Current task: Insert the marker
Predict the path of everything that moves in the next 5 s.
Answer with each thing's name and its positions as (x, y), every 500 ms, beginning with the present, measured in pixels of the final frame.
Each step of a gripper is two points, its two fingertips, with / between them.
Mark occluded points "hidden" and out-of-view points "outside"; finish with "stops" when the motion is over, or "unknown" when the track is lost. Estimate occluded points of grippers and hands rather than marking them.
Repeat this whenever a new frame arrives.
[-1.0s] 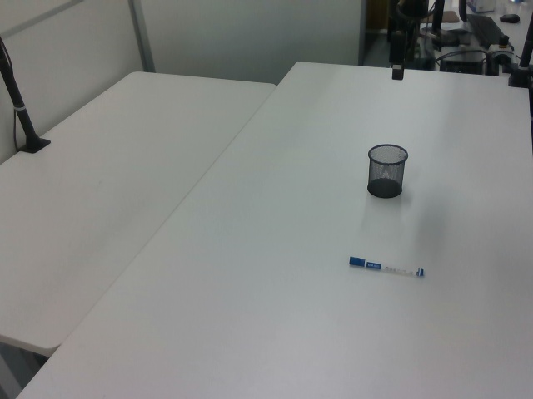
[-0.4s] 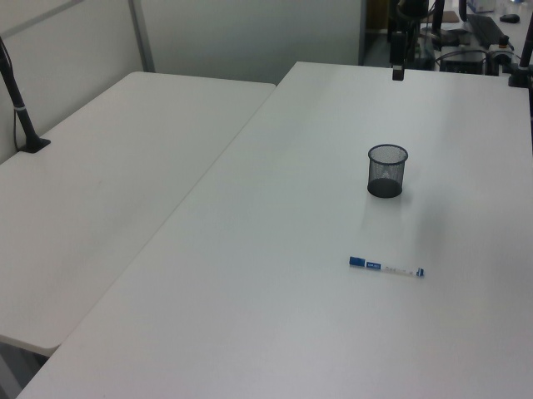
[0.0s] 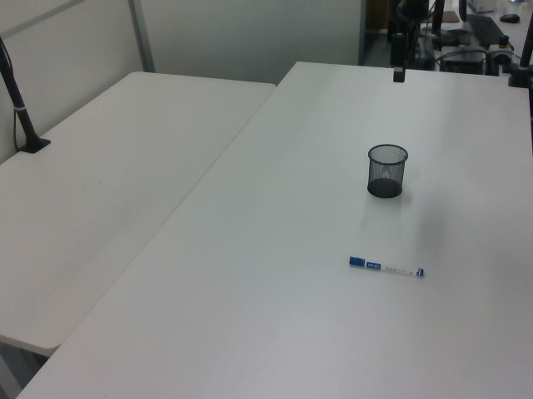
blue and white marker: (386, 267) (386, 267) (386, 267) (386, 267) (386, 266) (383, 252) (367, 197) (370, 138) (374, 135) (378, 147) (383, 162)
gripper: (410, 64)/(400, 82) (406, 95)/(403, 115) (398, 166)/(398, 191) (383, 226)/(379, 251) (368, 253)/(364, 272) (362, 257)/(361, 262) (345, 189)/(343, 194) (359, 112)/(356, 115) (357, 124)/(354, 127) (362, 134)/(358, 138) (366, 114)/(351, 131)

